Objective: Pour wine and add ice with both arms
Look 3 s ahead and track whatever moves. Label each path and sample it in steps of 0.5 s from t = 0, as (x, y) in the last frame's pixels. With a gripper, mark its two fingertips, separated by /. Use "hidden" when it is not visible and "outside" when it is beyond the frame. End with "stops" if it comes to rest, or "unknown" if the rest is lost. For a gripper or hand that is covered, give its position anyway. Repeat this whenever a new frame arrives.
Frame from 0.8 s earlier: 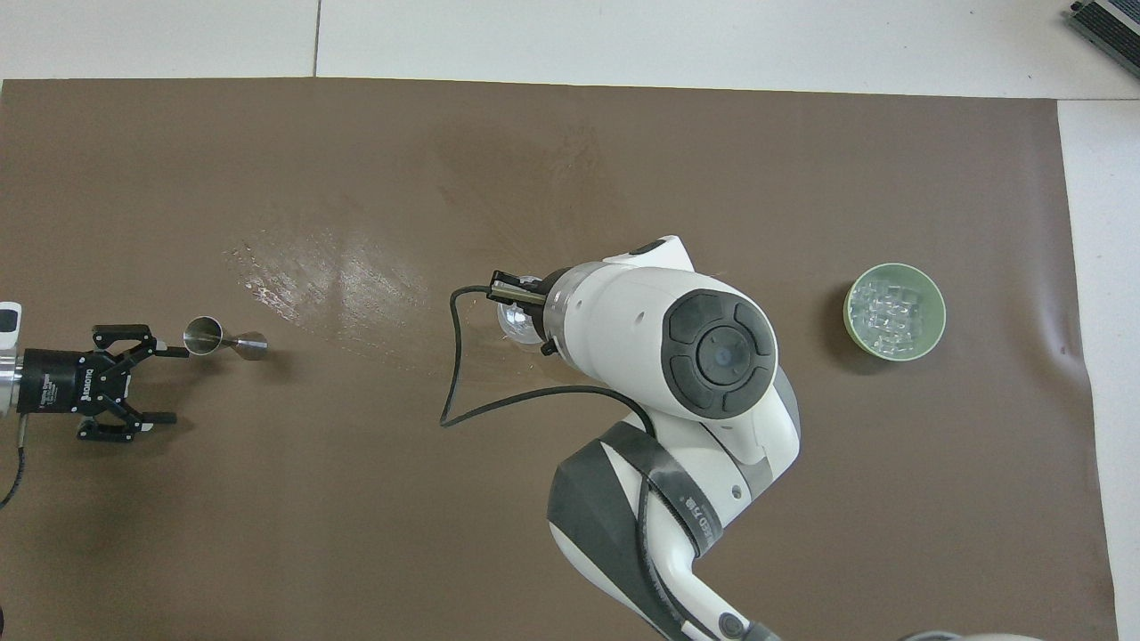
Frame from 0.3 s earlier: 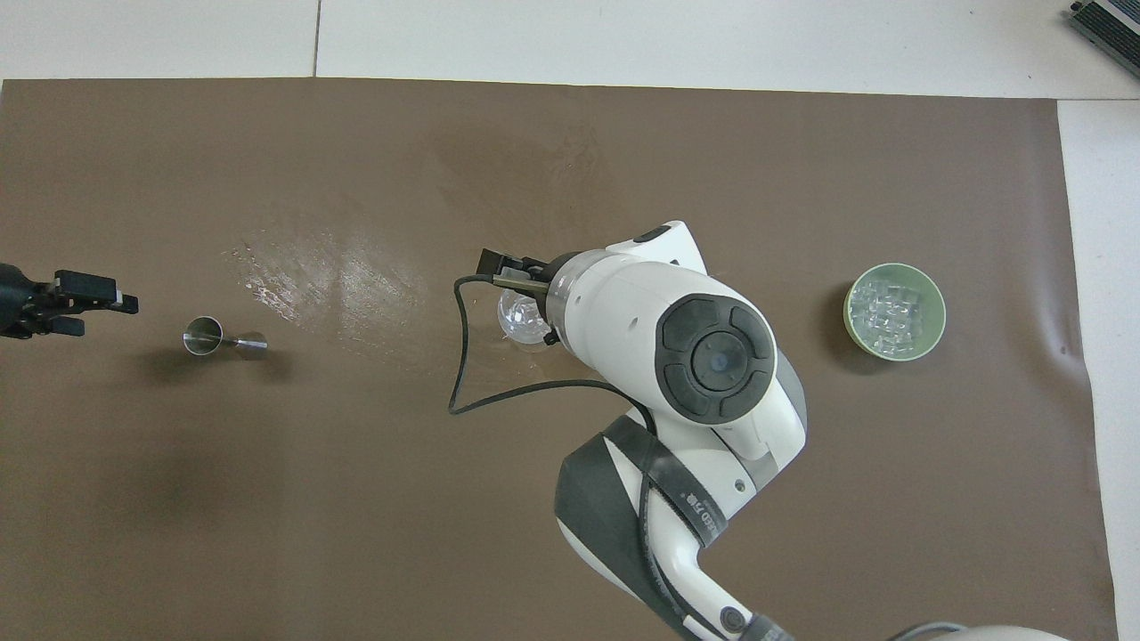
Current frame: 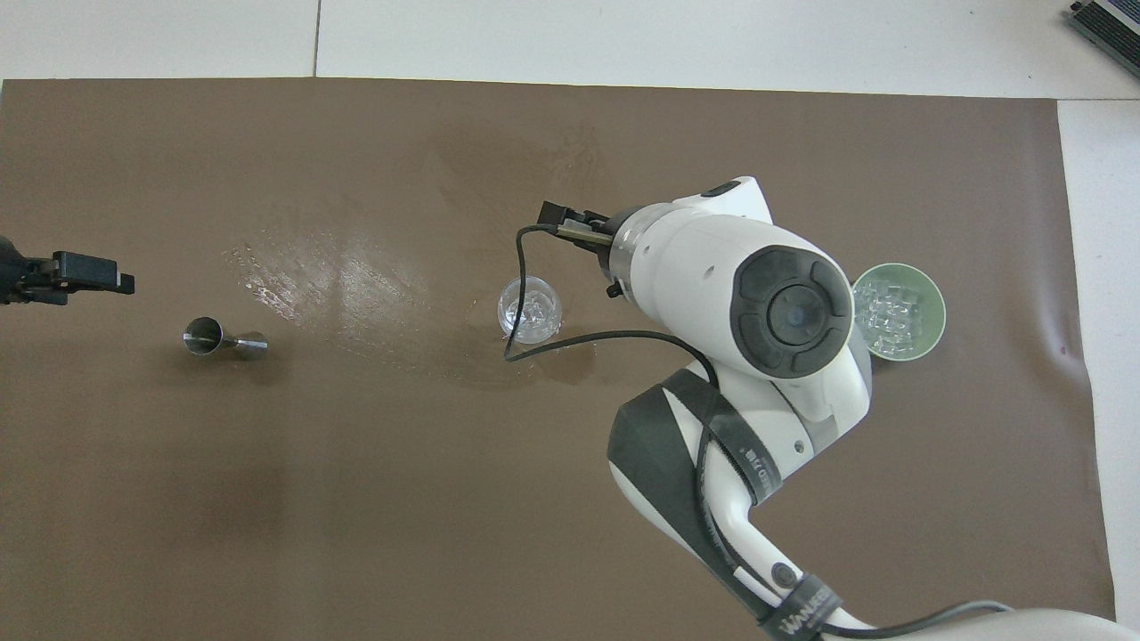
robot's left gripper: (128, 285)/(66, 296) (141, 260)/(66, 258) (136, 278)/(57, 271) (84, 302)/outside (82, 335)/outside (82, 305)/outside (6, 254)/outside
robot's right gripper: (628, 247)/(555, 221) (793, 215)/(712, 198) (927, 251)/(838, 234) (1031, 277)/(937, 259) (1063, 291)/(971, 272) (1111, 302)/(1011, 288) (1113, 307)/(1013, 293)

